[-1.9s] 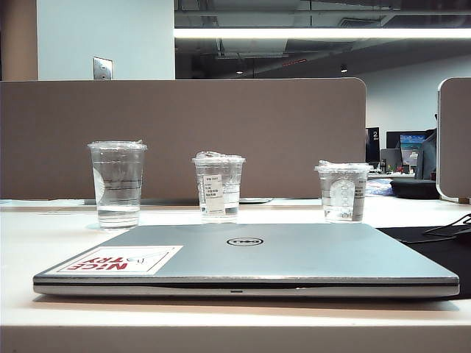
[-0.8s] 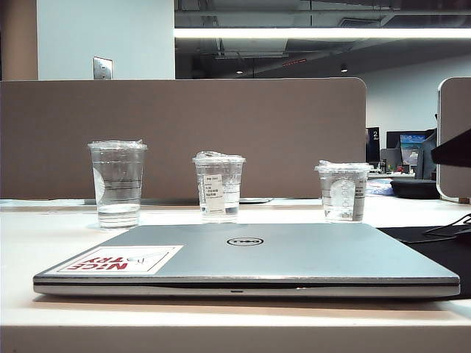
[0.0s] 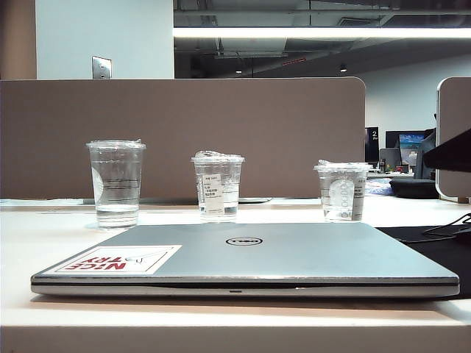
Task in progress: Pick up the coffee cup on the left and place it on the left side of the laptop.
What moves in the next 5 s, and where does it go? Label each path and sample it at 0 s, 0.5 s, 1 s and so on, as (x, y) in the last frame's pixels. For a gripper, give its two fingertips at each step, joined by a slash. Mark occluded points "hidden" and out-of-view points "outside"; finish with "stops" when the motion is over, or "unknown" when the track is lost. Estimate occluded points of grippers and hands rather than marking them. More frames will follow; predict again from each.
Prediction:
tall clear plastic lidded cup: (118, 184) (118, 184) (118, 184) (118, 184) (118, 184) (121, 183) (120, 183) (119, 183) (116, 181) (109, 176) (88, 150)
robot's left gripper: outside (18, 175)/(54, 179) (76, 209)/(112, 214) (90, 212)/(124, 218) (106, 211)/(136, 216) (113, 213)/(141, 217) (113, 213)/(138, 217) (115, 213)/(136, 216) (116, 210)/(134, 210) (111, 211)/(130, 211) (95, 174)/(115, 175)

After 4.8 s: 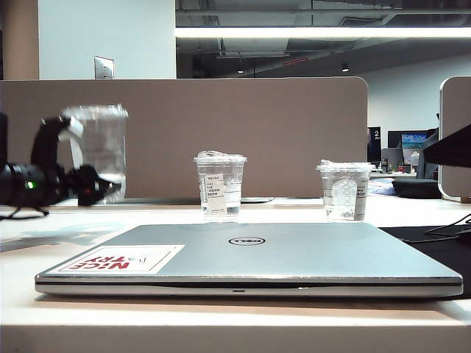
tall clear plastic lidded cup: (98, 152) (65, 144) (41, 151) (30, 162) (33, 174) (39, 183) (43, 186) (49, 189) stops
robot's left gripper: (100, 186)/(120, 187) (73, 168)/(96, 169) (33, 197)/(61, 200) (18, 208)/(48, 211) (26, 223)/(54, 223) (36, 231)/(63, 231) (37, 237)/(65, 237) (32, 241)/(70, 240) (18, 234)/(57, 234) outside/(38, 230) (16, 212)/(19, 212)
robot's right gripper: (429, 156)/(429, 156) (430, 142)/(430, 142) (430, 143)/(430, 143) (424, 142)/(424, 142) (414, 140)/(414, 140) (414, 140)/(414, 140) (414, 140)/(414, 140) (414, 140)/(414, 140) (414, 140)/(414, 140) (414, 140)/(414, 140) (416, 128)/(416, 128)

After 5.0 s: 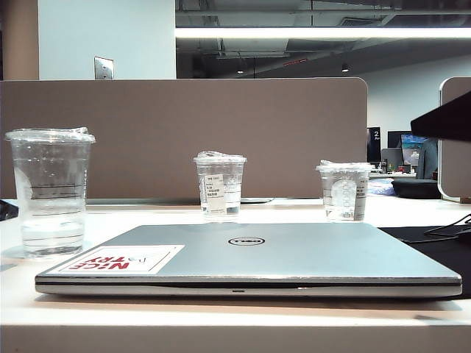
robot's left gripper: (16, 212)/(18, 212) (17, 212)/(18, 211) (17, 212)/(18, 211) (17, 209)/(19, 208) outside outside outside outside outside outside outside

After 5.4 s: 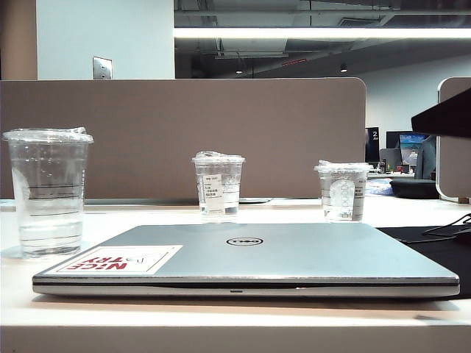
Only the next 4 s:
robot's right gripper: (417, 125)/(417, 125) (422, 121)/(422, 121) outside outside outside outside outside stops

